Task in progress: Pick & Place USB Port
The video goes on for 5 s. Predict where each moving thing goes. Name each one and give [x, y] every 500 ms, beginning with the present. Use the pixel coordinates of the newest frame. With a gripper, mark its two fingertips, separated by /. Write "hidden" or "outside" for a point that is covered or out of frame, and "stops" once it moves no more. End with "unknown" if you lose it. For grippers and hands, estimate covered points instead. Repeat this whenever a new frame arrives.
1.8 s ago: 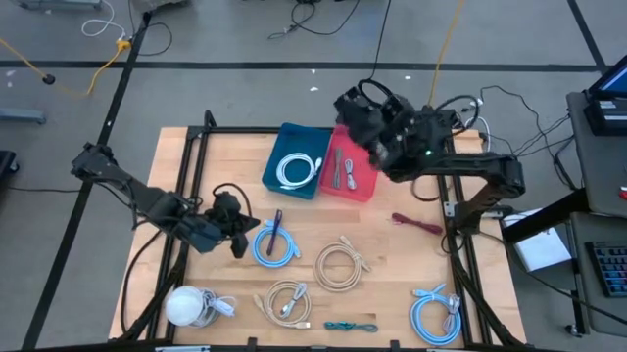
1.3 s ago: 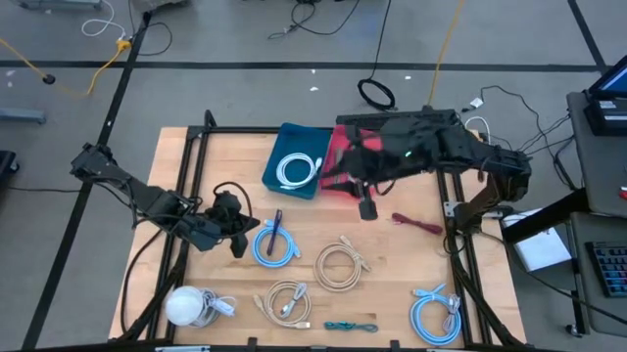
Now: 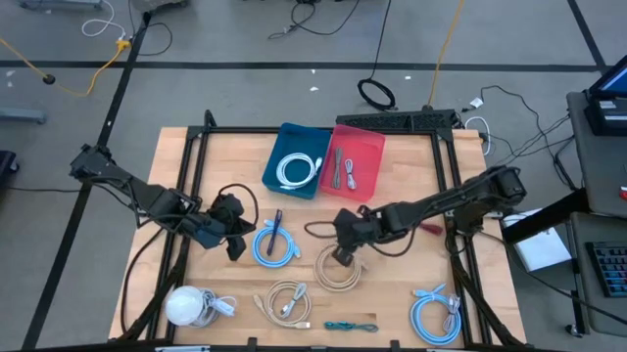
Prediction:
beige coiled cable: [339, 266] [339, 266] [339, 266] [339, 266] [335, 259] [325, 238] [317, 206] [309, 188] [304, 188] [305, 185] [307, 182]
robot's left gripper: [256, 228]/[256, 229] [255, 230]/[255, 232] [255, 231]/[255, 232] [255, 230]/[255, 231] [255, 228]/[256, 229] [253, 194]/[253, 194] [268, 196]/[268, 196] [293, 197]/[293, 194] [298, 189]/[298, 187] [287, 175]/[284, 173] [288, 180]/[287, 178]
robot's right gripper: [337, 240]/[339, 236] [346, 250]/[352, 244] [352, 257]/[361, 247] [352, 261]/[361, 251] [353, 254]/[355, 252] [332, 217]/[334, 215] [331, 183]/[333, 181] [324, 182]/[326, 181] [324, 181]/[326, 179] stops

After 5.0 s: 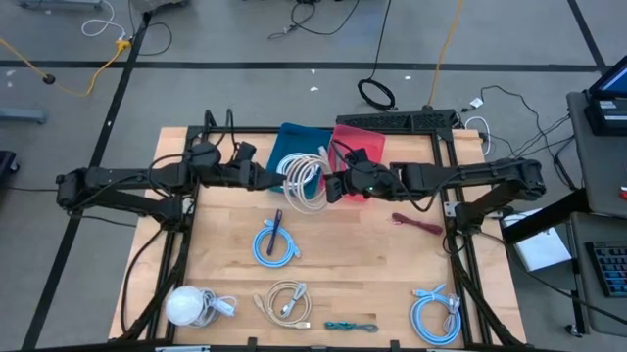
beige coiled cable: [307, 182] [305, 186] [303, 190] [301, 190] [299, 174] [296, 159] [299, 163] [293, 159] [292, 164] [295, 169] [296, 170]
robot's left gripper: [288, 180]/[287, 178] [288, 177]/[287, 175] [288, 178]/[287, 176] [302, 193]/[305, 194] [284, 180]/[284, 180] [288, 155]/[288, 155] [293, 157]/[293, 157] [285, 153]/[286, 153] [284, 155]/[285, 155] [292, 168]/[292, 168] [286, 160]/[292, 161]
robot's right gripper: [325, 176]/[327, 175] [319, 179]/[321, 178] [319, 182]/[321, 182] [316, 188]/[318, 187] [307, 181]/[311, 179] [311, 184]/[315, 175] [313, 205]/[317, 195] stops

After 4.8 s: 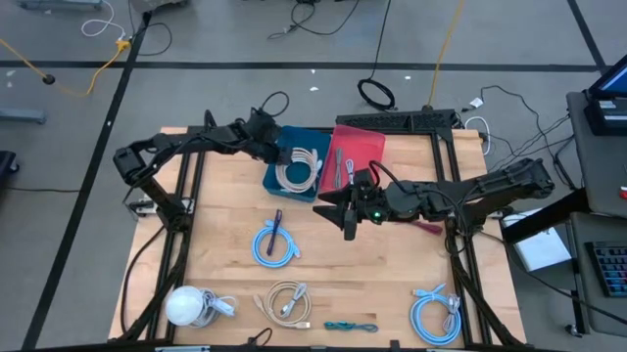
robot's left gripper: [289, 161]/[292, 162] [278, 156]/[287, 161] [273, 133]/[283, 145] [270, 152]/[279, 165] [256, 199]/[266, 212] [268, 270]/[280, 285] [251, 243]/[266, 254] [260, 225]/[274, 234] [267, 228]/[278, 235] [268, 233]/[274, 237] [277, 234]/[278, 234]
robot's right gripper: [314, 207]/[319, 197] [313, 204]/[318, 194] [313, 199]/[318, 189] [313, 215]/[316, 204] [330, 270]/[325, 256] [354, 307]/[351, 291] [359, 285]/[362, 271] [355, 284]/[357, 270] stops

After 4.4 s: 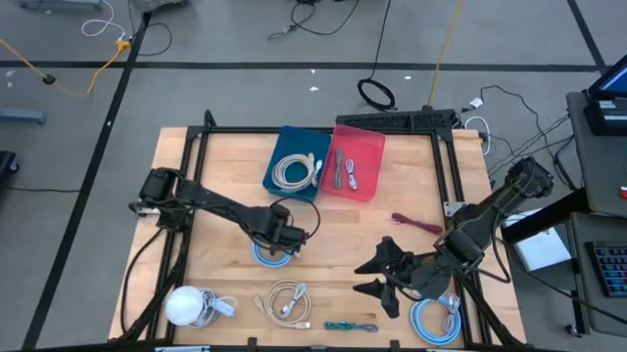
dark purple bundled cable: hidden hidden hidden [326, 157] [340, 156] [343, 163] [346, 170] stops
robot's left gripper: [269, 231]/[275, 235] [274, 237]/[275, 238] [313, 186]/[313, 186] [333, 166]/[334, 166] [336, 161]/[337, 161] [342, 160]/[342, 161] [341, 158]/[344, 160] [335, 161]/[339, 164] [302, 160]/[306, 165] [286, 168]/[289, 175] [275, 172]/[279, 180]
robot's right gripper: [353, 288]/[355, 273] [353, 288]/[355, 274] [351, 291]/[351, 276] [342, 278]/[341, 263] [333, 246]/[336, 233] [333, 240]/[338, 228] [333, 240]/[339, 228] [337, 240]/[343, 229] [378, 252]/[386, 241] [411, 252]/[419, 242] [428, 310]/[432, 298]

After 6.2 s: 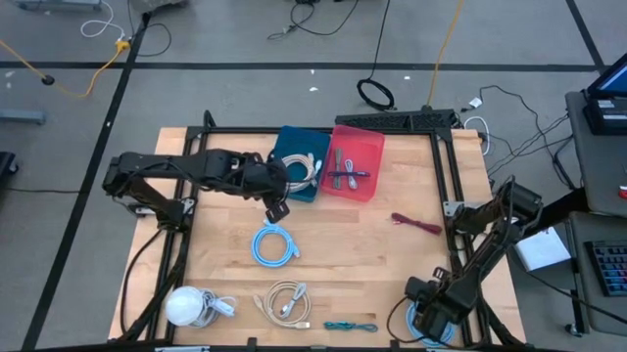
light blue coiled cable: [431, 320] [399, 299] [367, 278] [348, 262] [347, 250] [347, 242] [347, 241] [345, 240] [346, 240] [349, 240] [346, 231]
small white bundled cable: hidden hidden hidden [351, 267] [348, 257] [346, 249] [345, 249] [344, 248] [343, 246] [344, 243] [344, 240]
robot's left gripper: [282, 186]/[286, 193] [279, 176]/[283, 182] [278, 176]/[282, 182] [277, 176]/[281, 183] [277, 174]/[281, 181] [280, 181]/[284, 187] [313, 233]/[313, 234] [331, 220]/[333, 235] [334, 229]/[337, 244] [336, 233]/[337, 234] [343, 237]/[343, 238]
robot's right gripper: [425, 289]/[429, 282] [406, 270]/[406, 270] [373, 253]/[373, 253] [354, 242]/[354, 242] [352, 228]/[352, 228] [351, 228]/[351, 228] [350, 227]/[350, 227] [348, 227]/[348, 227] [348, 227]/[348, 227] [346, 228]/[346, 228] [331, 237]/[331, 237]

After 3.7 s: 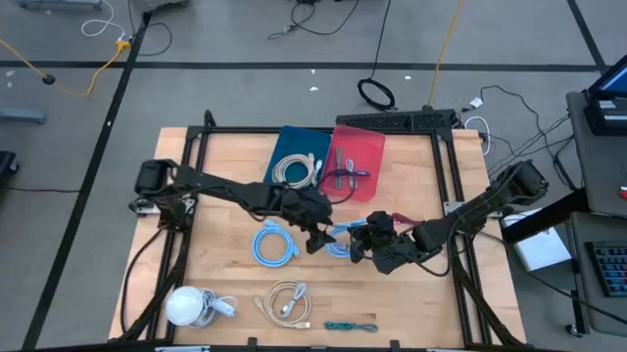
light blue coiled cable: [345, 240] [347, 240] [350, 240] [337, 214] [315, 171] [300, 147] [296, 152] [292, 156] [292, 155] [300, 167] [300, 166]
robot's left gripper: [333, 224]/[336, 241] [336, 228]/[339, 240] [341, 235]/[341, 237] [347, 233]/[348, 234] [316, 156]/[317, 157] [289, 154]/[290, 154] [288, 158]/[291, 157] [274, 157]/[283, 160] [274, 152]/[283, 157] [284, 164]/[285, 164] [285, 159]/[289, 162]
robot's right gripper: [348, 227]/[348, 227] [347, 227]/[347, 227] [341, 229]/[341, 229] [329, 238]/[329, 236] [352, 241]/[349, 231] [351, 244]/[349, 234] [349, 238]/[348, 229] [348, 238]/[347, 229] [346, 238]/[346, 229] stops

